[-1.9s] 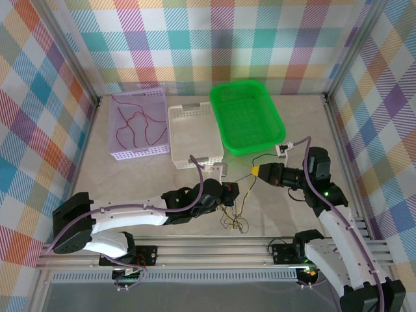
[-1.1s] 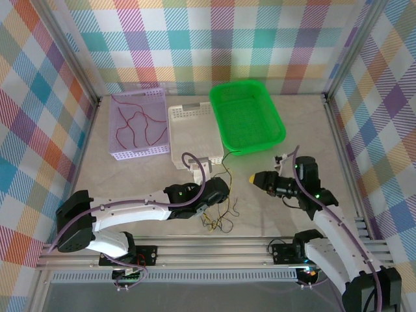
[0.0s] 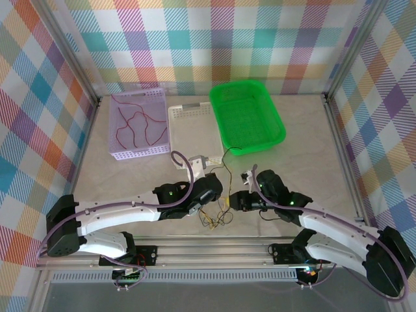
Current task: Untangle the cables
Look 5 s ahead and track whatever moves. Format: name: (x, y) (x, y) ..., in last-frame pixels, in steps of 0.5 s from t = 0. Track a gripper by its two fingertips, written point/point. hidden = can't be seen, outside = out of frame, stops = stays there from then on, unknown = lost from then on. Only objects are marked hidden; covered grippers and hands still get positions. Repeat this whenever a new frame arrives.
black cable: (214, 202) (212, 201) (208, 196) (205, 192) (203, 190) (201, 187) (201, 185) (200, 185) (196, 183) (185, 172) (170, 163)
black cable: (216, 216) (215, 215) (211, 209) (209, 205) (207, 202) (206, 199) (205, 197) (204, 197) (207, 197) (214, 190) (216, 187)
black cable: (228, 187) (237, 195) (238, 193) (237, 191) (235, 191) (233, 191) (231, 190) (231, 189) (236, 189) (248, 188) (257, 187)
yellow cable: (210, 218) (209, 217) (206, 211) (204, 207) (202, 203) (201, 200) (200, 198) (199, 198) (201, 199) (198, 195) (196, 192)
yellow cable: (222, 201) (229, 199) (229, 196) (227, 196) (225, 196) (222, 195) (221, 194) (220, 193) (226, 195) (236, 196) (244, 196)
robot's left gripper: (212, 175)/(212, 175) (210, 174)/(210, 174) (204, 169)/(204, 169) (200, 166)/(200, 166) (197, 164)/(197, 164) (196, 164)/(196, 164) (198, 163)/(198, 163) (200, 163)/(200, 163) (190, 161)/(190, 161) (158, 140)/(158, 140) (113, 124)/(113, 124)
robot's right gripper: (227, 201)/(231, 200) (230, 199)/(234, 199) (232, 206)/(239, 207) (240, 188)/(250, 191) (233, 194)/(240, 198) (232, 192)/(236, 195) (231, 186)/(234, 188) (230, 187)/(231, 188) (242, 185)/(242, 185) (263, 185)/(263, 185) (270, 188)/(270, 188)

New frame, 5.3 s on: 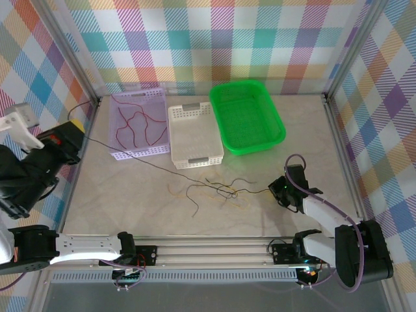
black cable: (151, 164) (128, 163) (168, 177) (192, 170) (194, 170) (199, 170) (212, 161) (211, 150) (209, 144) (213, 135) (228, 124)
black cable: (207, 194) (210, 196) (209, 198) (209, 199) (209, 199) (209, 197) (211, 185) (212, 179) (209, 181) (205, 183) (199, 187)
black cable: (259, 188) (259, 186) (250, 194) (250, 195) (250, 195) (250, 193) (250, 182) (250, 176) (248, 178) (244, 180) (241, 184)
yellow cable: (196, 191) (196, 191) (196, 191) (196, 191) (196, 191) (196, 190) (197, 187) (202, 187) (203, 193) (203, 197) (204, 197)
yellow cable: (244, 196) (245, 197) (242, 201) (240, 201) (240, 201) (240, 199) (237, 189) (237, 185) (235, 184) (231, 185) (230, 187)
robot's left gripper: (81, 120)/(81, 120) (42, 119)/(42, 119) (107, 123)/(107, 123) (164, 123)/(164, 123) (175, 122)/(175, 122) (178, 130)/(178, 130) (169, 153)/(181, 151) (184, 178)/(200, 175) (198, 183)/(213, 181) (207, 185)/(212, 185) (198, 188)/(198, 188)
robot's right gripper: (272, 189)/(272, 189) (276, 189)/(276, 189) (267, 171)/(275, 179) (227, 171)/(236, 170) (200, 194)/(207, 184) (200, 182)/(200, 182) (209, 141)/(209, 141) (207, 129)/(208, 129) (207, 123)/(207, 123) (206, 119)/(206, 119) (244, 84)/(244, 84)

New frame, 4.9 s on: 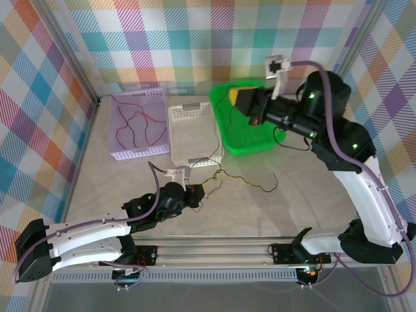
black cable: (220, 127) (263, 114) (235, 114) (219, 120) (202, 125) (189, 131) (190, 138) (189, 142) (187, 144) stops
black cable: (202, 185) (189, 198) (185, 194) (183, 191) (182, 189) (180, 186) stops
black cable: (242, 181) (237, 198) (234, 196) (232, 194) (231, 191) stops
yellow cable: (229, 185) (231, 198) (230, 195) (229, 193) (227, 191) stops
robot's left gripper: (203, 186)/(203, 186) (178, 187)/(178, 187) (174, 179)/(174, 179) (172, 171)/(172, 170) (170, 171)/(170, 171) (167, 172)/(167, 172) (165, 173)/(165, 173) stops
robot's right gripper: (232, 92)/(232, 92) (272, 71)/(272, 71) (242, 78)/(242, 78) (214, 84)/(215, 84) (195, 87)/(195, 87) (187, 108)/(187, 108) (193, 124)/(193, 125) (194, 134)/(201, 133) (194, 120)/(205, 119) (212, 157)/(225, 154) (211, 184)/(221, 180)

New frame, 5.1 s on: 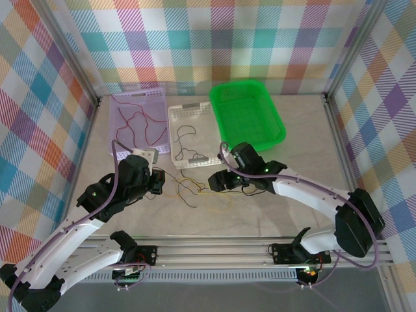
black cable: (179, 186) (179, 186) (179, 186) (179, 184) (183, 179) (192, 170) (186, 171) (152, 187) (117, 186) (159, 158) (146, 153)
black cable: (229, 190) (229, 190) (229, 190) (233, 189) (243, 186) (265, 181) (276, 194) (274, 193) (270, 191) (259, 183) (252, 174)
yellow cable: (196, 193) (196, 193) (196, 193) (197, 189) (200, 183) (208, 174) (211, 179) stops
yellow cable: (226, 189) (226, 189) (226, 189) (226, 188) (231, 182) (244, 169) (257, 176) (259, 177) (258, 177) (250, 172) (241, 166)
robot's left gripper: (162, 173)/(162, 173) (162, 173)/(162, 173) (162, 173)/(162, 173) (162, 173)/(162, 173) (162, 173)/(162, 173) (157, 173)/(157, 173) (136, 167)/(136, 167) (116, 161)/(117, 161) (120, 152)/(120, 152) (125, 127)/(126, 127) (143, 101)/(143, 101)
robot's right gripper: (210, 183)/(220, 180) (208, 184)/(218, 180) (208, 192)/(218, 188) (211, 192)/(216, 191) (229, 174)/(229, 174) (258, 165)/(258, 165) (265, 173)/(265, 173) (266, 175)/(266, 175) (261, 172)/(261, 172) (249, 162)/(249, 162) (250, 156)/(250, 156)

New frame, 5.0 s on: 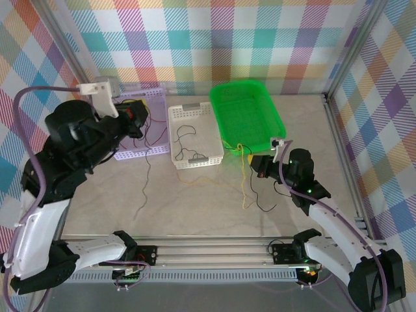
black cable: (146, 153) (166, 117) (173, 120) (178, 114) (193, 99) (181, 110) (187, 122) (193, 129) (197, 134) (200, 139) (201, 140)
black cable: (252, 174) (255, 175) (259, 169) stops
yellow cable: (241, 166) (246, 166) (248, 157) (249, 153) (248, 156) (247, 157) stops
robot's left gripper: (143, 101)/(144, 101) (144, 72)/(144, 72) (164, 58)/(164, 58) (166, 38)/(166, 38) (168, 35)/(169, 35) (172, 55)/(172, 55) (180, 95)/(180, 95) (184, 112)/(185, 112) (197, 130)/(197, 130) (195, 128)/(198, 128) (190, 129)/(197, 129)
robot's right gripper: (250, 156)/(250, 156) (257, 157)/(257, 157) (262, 157)/(262, 157) (262, 158)/(262, 158) (263, 158)/(263, 158) (262, 158)/(262, 158) (261, 159)/(261, 159) stops

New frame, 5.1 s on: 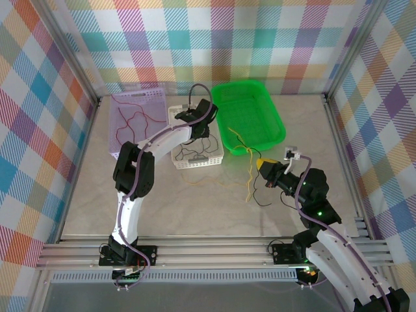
black cable: (257, 168) (254, 170) (252, 171) (252, 171) (251, 171) (251, 171) (248, 170) (244, 169) (252, 173) (262, 178) (270, 180)
yellow cable: (211, 181) (211, 181) (211, 181) (211, 181) (211, 181) (211, 181) (206, 181) (190, 182) (158, 178) (145, 166) (187, 133)
yellow cable: (246, 159) (244, 161) (242, 162) (242, 163) (242, 163) (240, 163) (239, 164) (239, 167) (234, 169) (239, 164) (247, 166)
robot's left gripper: (189, 129)/(198, 129) (203, 140)/(218, 139) (222, 177)/(235, 177) (239, 178)/(251, 178) (239, 172)/(248, 171) (242, 172)/(247, 172) (229, 169)/(229, 169) (176, 168)/(176, 168) (134, 171)/(134, 171) (131, 150)/(131, 150) (177, 106)/(177, 106)
robot's right gripper: (258, 160)/(258, 160) (256, 161)/(256, 161) (253, 160)/(253, 160) (252, 161)/(252, 161) (251, 161)/(251, 161) (251, 161)/(251, 161) (251, 161)/(251, 161) (253, 162)/(253, 162) (256, 163)/(256, 163) (263, 162)/(263, 162) (273, 163)/(273, 163)

